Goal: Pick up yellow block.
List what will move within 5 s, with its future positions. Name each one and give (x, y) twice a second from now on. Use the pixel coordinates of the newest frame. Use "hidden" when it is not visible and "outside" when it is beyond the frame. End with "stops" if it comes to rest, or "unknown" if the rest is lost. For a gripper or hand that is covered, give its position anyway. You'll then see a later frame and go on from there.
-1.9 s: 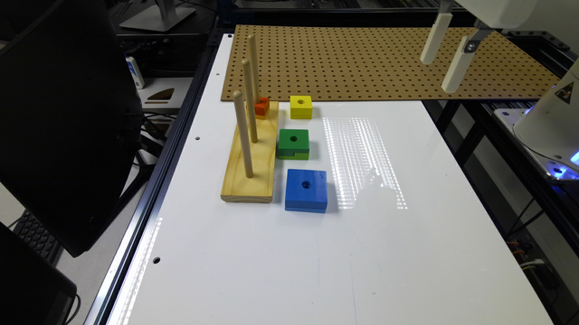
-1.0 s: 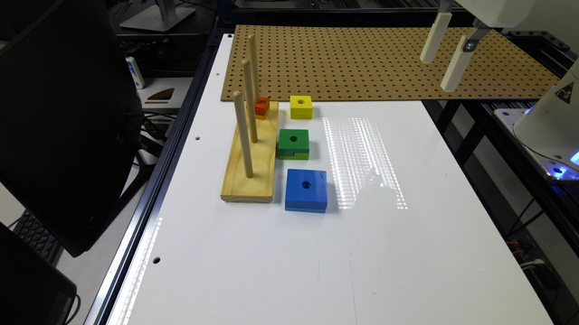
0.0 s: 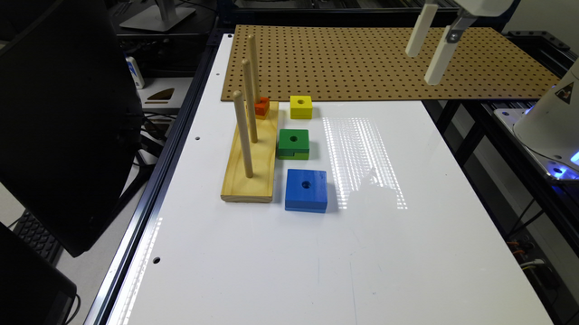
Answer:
gripper: (417, 65) (397, 70) (378, 70) (367, 69) (340, 66) (334, 62) (326, 58) (316, 52) (317, 43) (318, 42) (314, 62)

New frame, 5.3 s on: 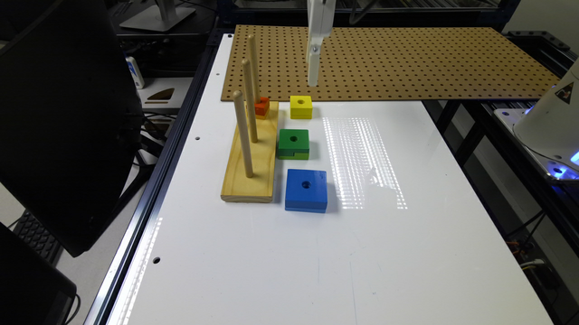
yellow block: (301, 107) (301, 107) (301, 107) (301, 107) (301, 107) (301, 107) (301, 107) (301, 106) (301, 102) (302, 85) (303, 75)
gripper: (313, 67) (310, 82) (311, 83) (310, 90) (306, 89) (300, 103) (300, 104) (300, 104) (299, 101) (300, 84) (300, 71)

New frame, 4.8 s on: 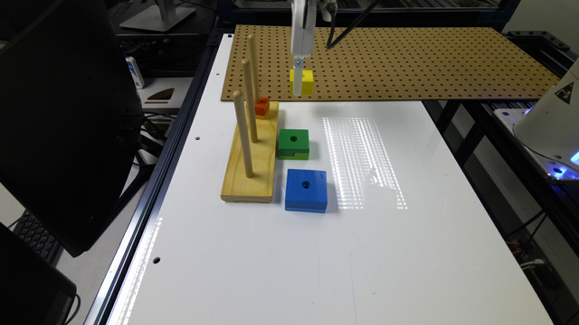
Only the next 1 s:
yellow block: (301, 82) (305, 64) (309, 34)
gripper: (299, 81) (302, 64) (306, 38)

